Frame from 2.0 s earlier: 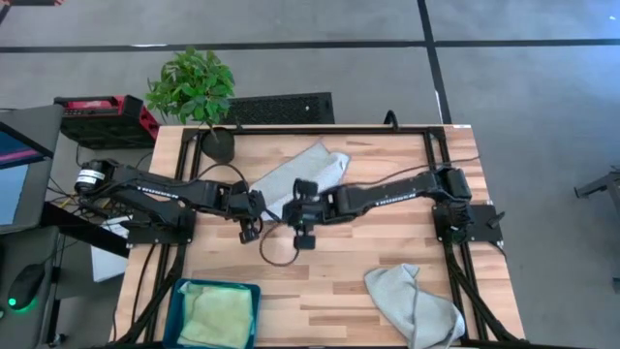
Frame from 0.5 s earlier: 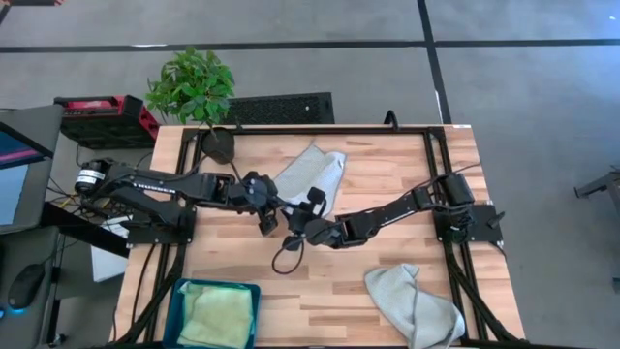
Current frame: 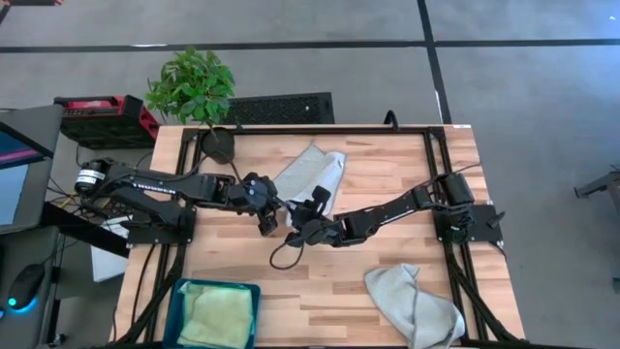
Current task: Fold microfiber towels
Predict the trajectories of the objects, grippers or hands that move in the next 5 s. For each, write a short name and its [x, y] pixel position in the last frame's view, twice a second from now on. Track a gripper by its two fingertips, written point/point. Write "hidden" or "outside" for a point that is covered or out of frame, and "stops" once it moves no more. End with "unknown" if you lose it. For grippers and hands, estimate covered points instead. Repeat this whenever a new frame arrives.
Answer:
light gray microfiber towel: [307, 184] [307, 183] [307, 183] [308, 183] [308, 184] [308, 186] [307, 189] [306, 192] [305, 195] [305, 199] [304, 201]
robot's right gripper: [287, 207]/[291, 201] [291, 204]/[295, 198] [294, 205]/[298, 199] [291, 214]/[295, 208] [292, 207]/[297, 202] [295, 208]/[299, 202] [300, 208]/[301, 207] [303, 223]/[303, 223] [305, 221]/[306, 220] [300, 224]/[302, 219] [298, 234]/[302, 226]

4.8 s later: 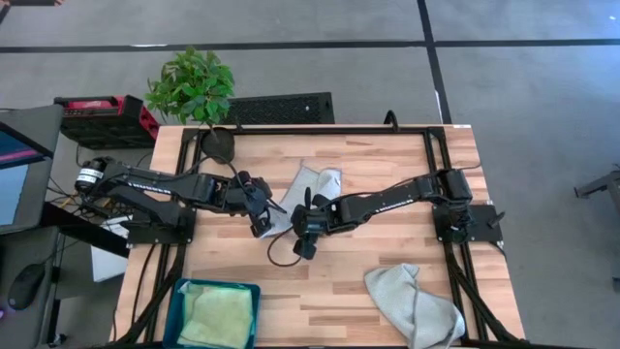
robot's left gripper: [270, 204]/[270, 204] [268, 204]/[268, 204] [271, 204]/[271, 204] [269, 217]/[269, 217] [269, 227]/[269, 227] [277, 226]/[277, 226] stops
robot's right gripper: [298, 233]/[301, 225] [293, 237]/[297, 229] [286, 237]/[290, 230] [291, 223]/[295, 216] [300, 212]/[304, 206] [302, 238]/[305, 231] [296, 247]/[299, 240] [297, 242]/[300, 235] [298, 243]/[300, 236] [301, 239]/[304, 232] [307, 234]/[307, 233]

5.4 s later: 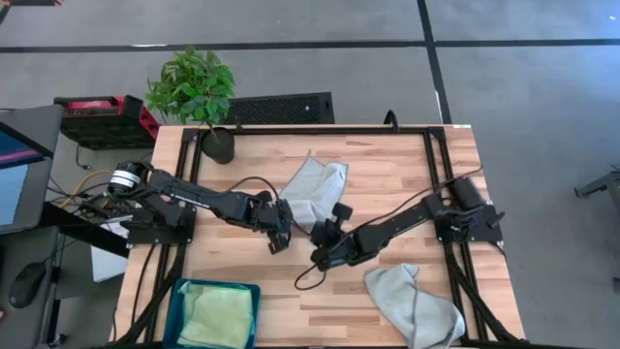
light gray microfiber towel: [313, 196] [320, 171] [326, 146] [329, 136] [326, 176] [315, 202] [312, 213] stops
robot's left gripper: [282, 224]/[282, 224] [294, 184]/[294, 184] [297, 118]/[297, 118] [301, 107]/[301, 107] [294, 159]/[294, 159] [295, 215]/[295, 215] [300, 246]/[300, 246] [300, 257]/[300, 257] [300, 260]/[300, 260] [292, 252]/[294, 259] [293, 254]/[297, 261]
robot's right gripper: [317, 223]/[317, 222] [336, 175]/[336, 174] [351, 116]/[351, 116] [355, 102]/[355, 102] [346, 161]/[346, 161] [341, 212]/[341, 212] [347, 239]/[347, 239] [347, 244]/[347, 244] [346, 246]/[346, 245] [349, 239]/[350, 239] [349, 235]/[349, 235]

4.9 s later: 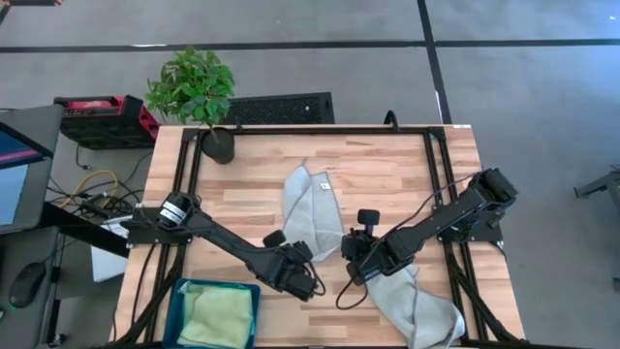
light gray microfiber towel: [313, 216] [313, 216] [313, 215] [312, 214] [312, 213] [311, 212] [310, 211] [308, 210] [305, 210] [305, 199] [308, 170]
robot's left gripper: [294, 253]/[298, 260] [293, 261]/[297, 268] [294, 263]/[298, 270] [299, 252]/[304, 258] [295, 251]/[301, 256] [292, 246]/[295, 249] [286, 245]/[286, 245] [273, 243]/[273, 243] [266, 240]/[266, 240] [263, 206]/[263, 206] [265, 149]/[265, 149]
robot's right gripper: [349, 236]/[349, 235] [348, 234]/[348, 234] [341, 223]/[342, 223] [336, 218]/[336, 217] [333, 217]/[333, 217] [333, 217]/[333, 216] [334, 217]/[334, 216] [334, 218]/[334, 217] [333, 217]/[333, 217] [337, 189]/[337, 189] [347, 133]/[348, 133]

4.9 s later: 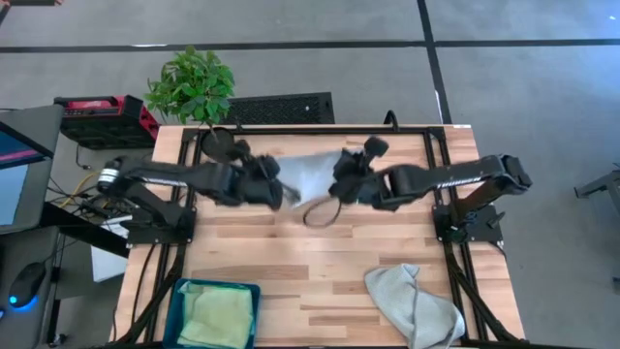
light gray microfiber towel: [308, 176] [308, 145] [310, 133] [311, 140] [311, 157] [305, 182] [304, 191] [304, 190] [305, 186] [305, 181] [307, 178]
robot's left gripper: [263, 162]/[263, 162] [266, 121]/[266, 121] [264, 98]/[264, 98] [273, 95]/[273, 95] [276, 155]/[276, 155] [273, 209]/[273, 209] [274, 240]/[274, 240] [275, 220]/[275, 220] [273, 190]/[273, 190] [272, 174]/[272, 174] [270, 165]/[270, 165]
robot's right gripper: [345, 146]/[346, 146] [356, 104]/[356, 104] [358, 89]/[359, 89] [362, 84]/[362, 84] [356, 144]/[356, 144] [347, 203]/[347, 202] [345, 227]/[345, 227] [343, 204]/[344, 203] [342, 176]/[342, 175] [342, 160]/[342, 159] [336, 155]/[336, 155]

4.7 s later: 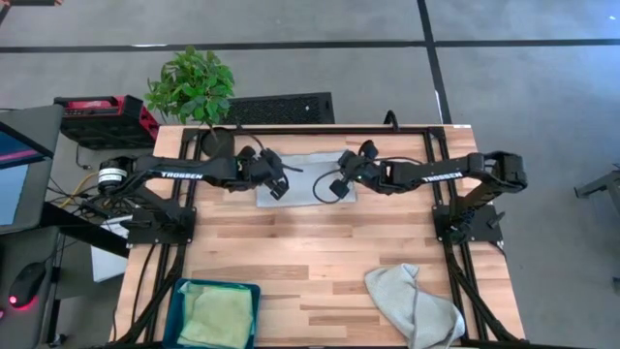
robot's left gripper: [271, 169]/[271, 169] [270, 164]/[270, 164] [261, 153]/[266, 157] [260, 161]/[267, 167] [255, 195]/[261, 202] [254, 218]/[260, 225] stops
robot's right gripper: [340, 158]/[340, 158] [335, 153]/[335, 152] [341, 144]/[344, 141] [337, 149]/[344, 140] [334, 178]/[338, 166] [339, 198]/[341, 187] [350, 197]/[353, 186] [352, 193]/[353, 189] [352, 184]/[352, 184] [339, 175]/[339, 175] [317, 165]/[317, 165]

